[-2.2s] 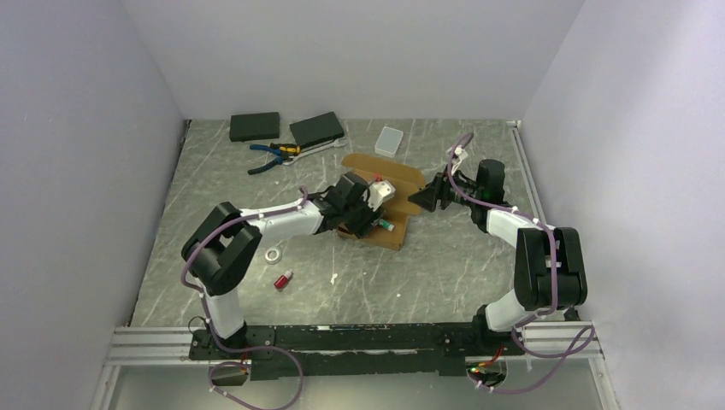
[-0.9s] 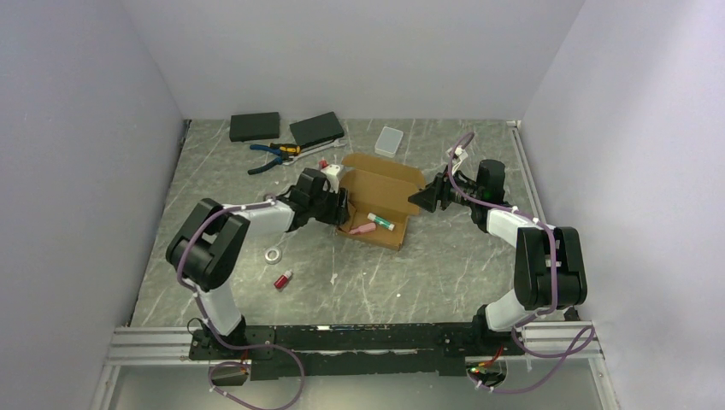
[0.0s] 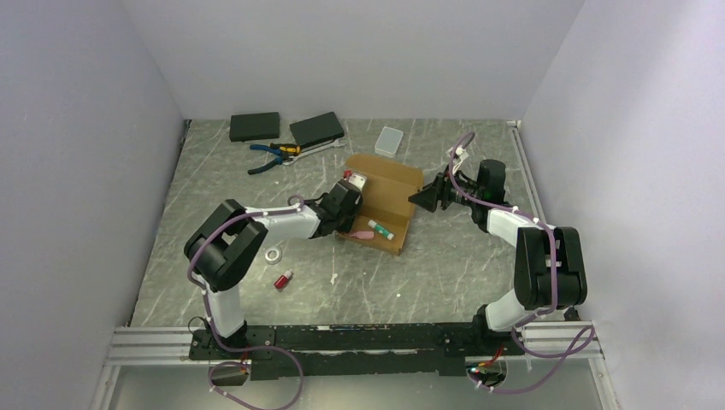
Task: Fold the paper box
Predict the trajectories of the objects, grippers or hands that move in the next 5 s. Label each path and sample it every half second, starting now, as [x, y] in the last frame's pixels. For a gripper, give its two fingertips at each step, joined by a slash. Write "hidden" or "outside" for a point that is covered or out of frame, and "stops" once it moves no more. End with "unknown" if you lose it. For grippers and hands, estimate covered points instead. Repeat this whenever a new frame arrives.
small red bottle: [283, 280] [283, 280] [283, 280] [283, 280] [283, 280] [283, 280] [283, 280] [283, 280] [281, 282] [292, 279] [318, 265]
robot's left gripper: [338, 218]/[348, 222] [338, 208]/[353, 213] [343, 214]/[343, 214] [342, 214]/[343, 214] [336, 214]/[344, 217] [326, 205]/[349, 211] [286, 250]/[310, 249] [269, 276]/[287, 274] [271, 280]/[286, 278] [280, 279]/[285, 278] [324, 259]/[328, 259]

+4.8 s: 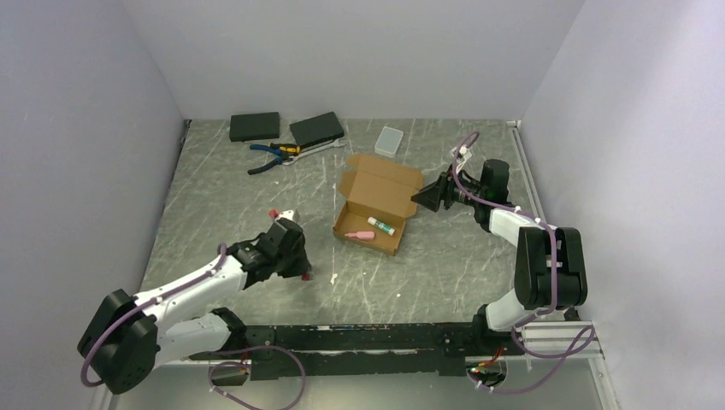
small red bottle: [305, 274] [347, 245] [362, 230] [368, 229] [367, 229] [367, 229] [367, 229] [367, 229] [365, 229] [369, 228] [374, 227]
robot's left gripper: [305, 268]/[310, 267] [349, 240]/[353, 240] [361, 224]/[367, 224] [343, 226]/[358, 225] [284, 252]/[294, 250] [274, 255]/[280, 253] [273, 248]/[282, 247] [278, 245]/[279, 245] [300, 234]/[300, 234] [359, 224]/[359, 224] [373, 225]/[375, 226]

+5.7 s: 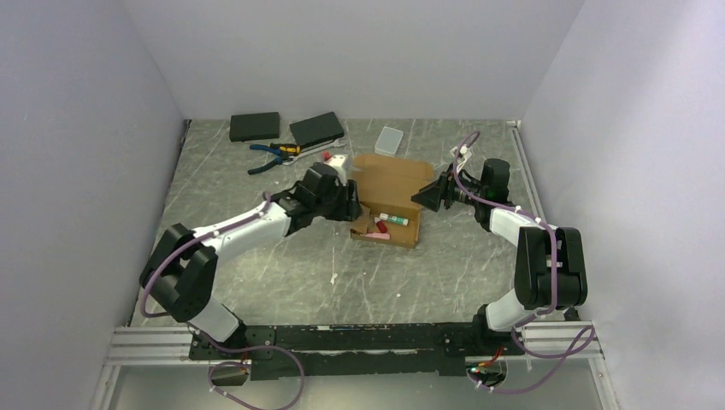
brown cardboard box: [390, 200] [390, 200] [390, 203] [391, 205] [387, 207] [382, 211] stops
small red bottle: [381, 225] [381, 225] [378, 227] [377, 229] [375, 231] [376, 235] stops
pink tube: [376, 236] [376, 236] [372, 236] [370, 238] [369, 241] [369, 246] stops
green and white glue stick: [393, 219] [393, 219] [392, 225] [392, 229] [390, 231] [391, 234] [391, 234] stops
robot's left gripper: [346, 210]/[361, 211] [343, 220]/[357, 220] [353, 218]/[353, 218] [353, 218]/[353, 218] [350, 223]/[350, 223] [349, 229]/[349, 229] [349, 232]/[349, 232] [348, 231]/[348, 231] stops
robot's right gripper: [412, 197]/[419, 190] [412, 196]/[419, 190] [412, 196]/[419, 190] [413, 198]/[420, 190] [417, 196]/[419, 190] [369, 227]/[369, 227] [361, 228]/[361, 228] [359, 231]/[359, 231] [365, 233]/[365, 233] [365, 231]/[365, 231] [374, 218]/[375, 217]

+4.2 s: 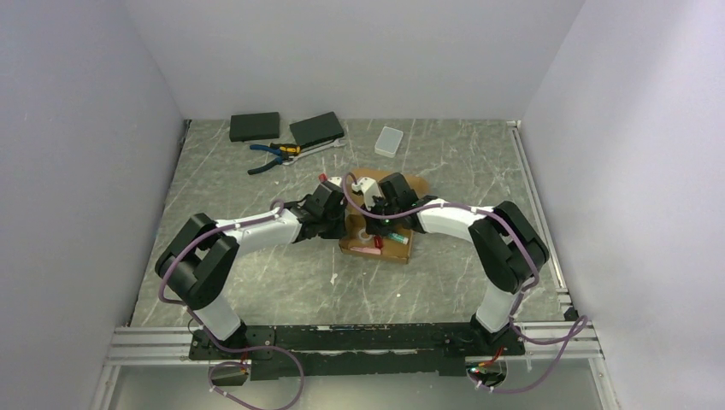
robot's left gripper: [344, 233]/[345, 233] [347, 230]/[349, 231] [341, 229]/[350, 230] [344, 230]/[344, 230] [334, 227]/[343, 229] [333, 219]/[346, 222] [337, 223]/[337, 223] [335, 222]/[337, 223] [330, 216]/[338, 217] [322, 207]/[333, 208] [330, 223]/[337, 223]
robot's right gripper: [367, 231]/[367, 231] [363, 227]/[363, 227] [385, 209]/[385, 208] [387, 206]/[388, 205] [391, 204]/[391, 203] [392, 203]/[393, 202] [393, 202]/[393, 201] [393, 202]/[393, 201] [394, 201]/[394, 200] [399, 199]/[401, 196] [401, 198]/[404, 194]

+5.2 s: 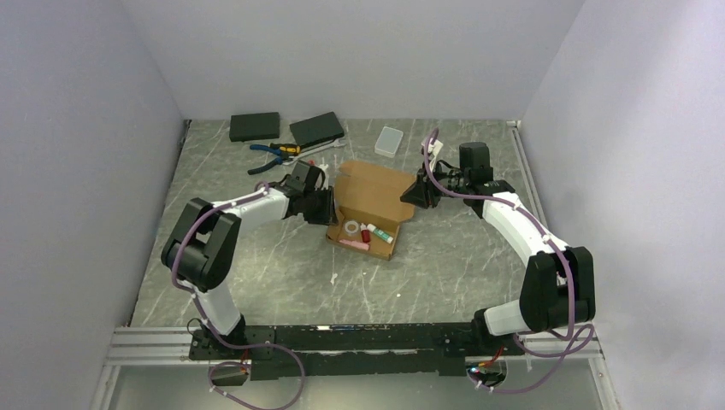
green and white glue stick: [379, 233] [373, 219] [373, 225] [374, 228] [374, 228] [374, 228] [374, 229] [374, 229] [373, 229] [374, 226] [379, 220]
robot's left gripper: [331, 223]/[337, 223] [334, 225]/[334, 225] [331, 225]/[334, 226] [326, 218]/[336, 220] [313, 204]/[332, 204] [311, 187]/[316, 185] [324, 194]/[327, 193] [332, 193]/[334, 192] [335, 195]/[338, 193] stops
robot's right gripper: [401, 198]/[403, 195] [401, 198]/[403, 195] [401, 198]/[403, 195] [401, 198]/[403, 195] [412, 195]/[417, 189] [418, 194]/[422, 194] [409, 194]/[413, 193] [411, 196]/[416, 196] [409, 198]/[413, 197] [409, 197]/[409, 197] [407, 185]/[407, 185]

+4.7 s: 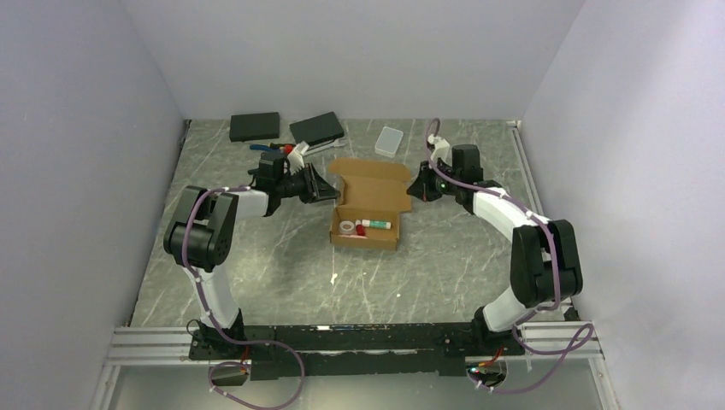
green and white glue stick: [376, 224] [381, 216] [380, 216] [378, 217] [377, 216] [376, 210] stops
robot's left gripper: [337, 195]/[340, 194] [340, 196]/[342, 194] [338, 202]/[341, 201] [335, 204]/[338, 203] [333, 209]/[337, 208] [333, 204]/[336, 203] [332, 206]/[335, 204] stops

